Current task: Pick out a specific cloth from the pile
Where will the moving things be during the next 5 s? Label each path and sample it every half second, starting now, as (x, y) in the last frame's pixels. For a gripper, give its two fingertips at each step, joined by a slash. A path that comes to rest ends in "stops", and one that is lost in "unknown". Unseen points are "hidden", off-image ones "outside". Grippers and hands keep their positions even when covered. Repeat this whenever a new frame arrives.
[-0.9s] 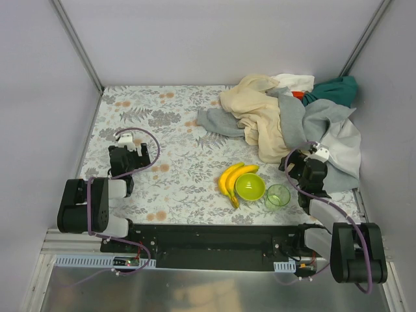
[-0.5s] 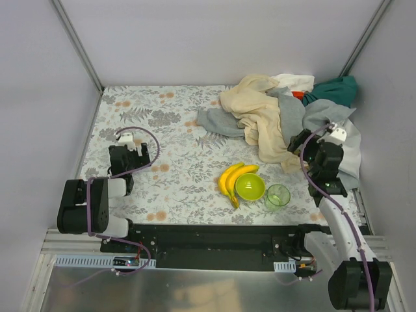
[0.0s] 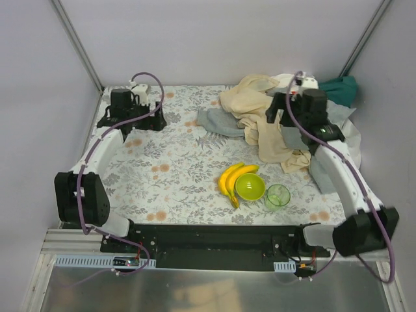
orange cloth: (297, 96) (297, 96) (277, 127) (273, 133) (273, 133) (273, 133) hidden (268, 125) (272, 119) (274, 116) (275, 115)
cream cloth: (261, 117) (262, 118) (305, 115) (307, 124) (310, 123) (312, 120) (312, 120) (310, 128) (307, 137) (307, 140) (306, 142)
grey cloth: (286, 123) (286, 123) (273, 126) (265, 124) (262, 123) (261, 123) (261, 123) (286, 99) (307, 102) (311, 105) (310, 105)
white cloth with black patches: (292, 83) (292, 83) (277, 86) (272, 89) (272, 89) (272, 89) (272, 89) (269, 90) stops
left gripper: (161, 126)/(158, 104) (188, 125)/(193, 99) (217, 116)/(225, 92) (228, 125)/(240, 102) (202, 115)/(213, 91) (190, 114)/(199, 90) (189, 115)/(198, 90) (196, 109)/(205, 84) (243, 134)/(255, 114) (259, 134)/(269, 122) (265, 121)/(268, 115)
right gripper: (268, 121)/(288, 124) (263, 131)/(267, 129) (335, 89)/(339, 85) (321, 94)/(337, 96) (267, 127)/(284, 119) (240, 144)/(254, 132) (237, 140)/(243, 135) (287, 90)/(292, 88) (323, 96)/(327, 97) (327, 106)/(332, 107) (324, 112)/(346, 114)

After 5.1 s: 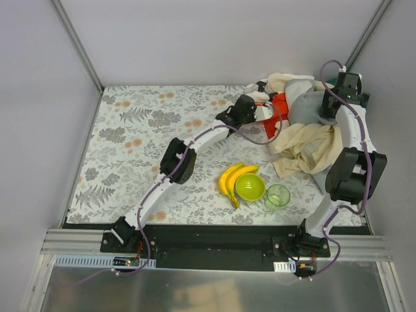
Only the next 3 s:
orange cloth: (275, 115) (210, 73) (33, 96) (97, 176) (97, 177) (93, 178) (93, 178)
left gripper: (266, 118)/(268, 113) (179, 8)/(183, 6) (38, 30)/(40, 25) (114, 148)/(109, 145) (113, 173)/(98, 168) (139, 142)/(111, 139) (146, 151)/(116, 149)
right gripper: (323, 114)/(350, 116) (305, 112)/(333, 114) (294, 112)/(321, 114) (287, 120)/(315, 122) (282, 127)/(311, 129) (278, 160)/(305, 163) (279, 167)/(305, 173)

